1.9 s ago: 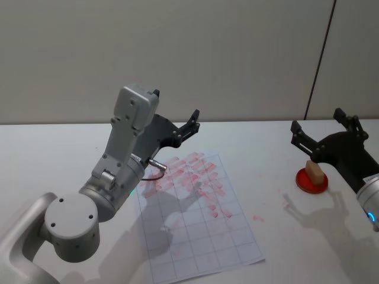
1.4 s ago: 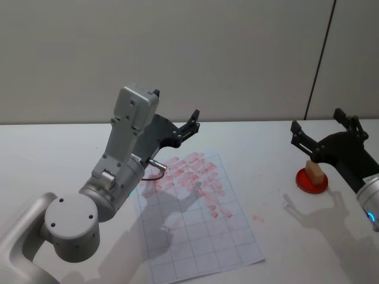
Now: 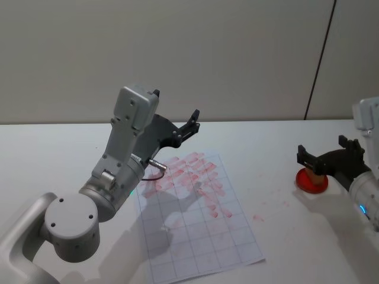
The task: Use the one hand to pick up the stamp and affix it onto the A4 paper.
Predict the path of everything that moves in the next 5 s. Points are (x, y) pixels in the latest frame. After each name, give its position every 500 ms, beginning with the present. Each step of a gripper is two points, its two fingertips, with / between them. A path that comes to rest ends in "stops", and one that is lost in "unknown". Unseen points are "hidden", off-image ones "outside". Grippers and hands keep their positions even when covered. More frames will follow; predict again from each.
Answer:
wooden stamp: (314, 172) (314, 172) (315, 172) (316, 172) (315, 170) (314, 170) (314, 173) (313, 171) (309, 164) (304, 156) (291, 130)
robot's right gripper: (300, 150)/(338, 140) (300, 164)/(336, 154) (301, 172)/(334, 162) (307, 170)/(325, 165) (312, 168)/(320, 166) (310, 166)/(318, 163) (310, 170)/(318, 168) (310, 174)/(318, 172) (305, 180)/(313, 178) (299, 159)/(307, 157) (288, 124)/(297, 121)

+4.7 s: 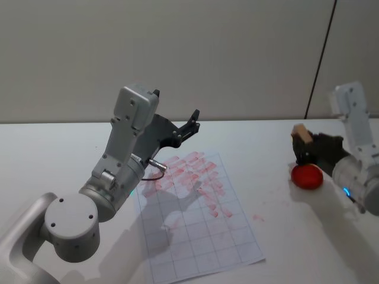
wooden stamp: (301, 138) (285, 125) (245, 155) (237, 175) (229, 195) (228, 198) (227, 201) (225, 188) (240, 152) (276, 151) (302, 154)
robot's right gripper: (296, 142)/(304, 139) (278, 125)/(287, 122) (239, 156)/(247, 153) (223, 184)/(230, 180) (224, 198)/(231, 193) (222, 205)/(229, 200) (221, 209)/(228, 205) (217, 194)/(224, 189) (231, 152)/(239, 148) (270, 146)/(278, 143) (297, 158)/(305, 155)

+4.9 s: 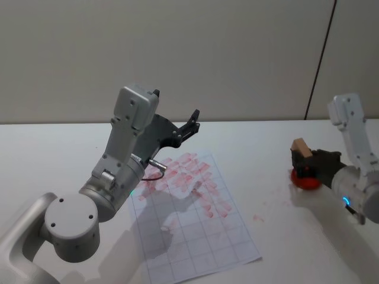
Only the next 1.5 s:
wooden stamp: (301, 152) (306, 163) (308, 169) (307, 170)
robot's right gripper: (294, 155)/(302, 153) (302, 164)/(310, 162) (300, 168)/(319, 163) (296, 156)/(330, 146)

